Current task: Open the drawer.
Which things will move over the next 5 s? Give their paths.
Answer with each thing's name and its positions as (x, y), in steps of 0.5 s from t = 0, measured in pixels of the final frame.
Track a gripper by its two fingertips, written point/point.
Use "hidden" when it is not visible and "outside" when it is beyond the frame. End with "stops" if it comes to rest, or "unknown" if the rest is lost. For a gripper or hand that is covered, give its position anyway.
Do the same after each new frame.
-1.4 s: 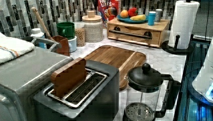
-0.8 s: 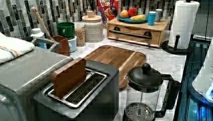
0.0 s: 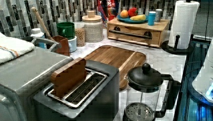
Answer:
wooden drawer with black handle: (134, 34) (134, 34) (134, 34) (134, 34) (134, 34) (134, 34) (134, 34) (134, 34) (134, 34) (133, 35) (130, 38)
black robot gripper: (104, 18)/(111, 12) (111, 21)/(118, 15) (115, 25)/(121, 19) (119, 28)/(124, 22) (121, 32)/(127, 26) (119, 37)/(125, 31) (119, 39)/(125, 33) (124, 41)/(129, 35) (122, 41)/(129, 36) (119, 42)/(127, 37) (109, 46)/(119, 41)

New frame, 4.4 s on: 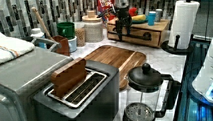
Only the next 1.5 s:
wooden drawer with black handle: (133, 35) (131, 38) (128, 41) (126, 42)
black robot gripper: (121, 41)/(128, 36) (111, 45)/(120, 40) (104, 50)/(113, 45) (102, 53)/(111, 47)

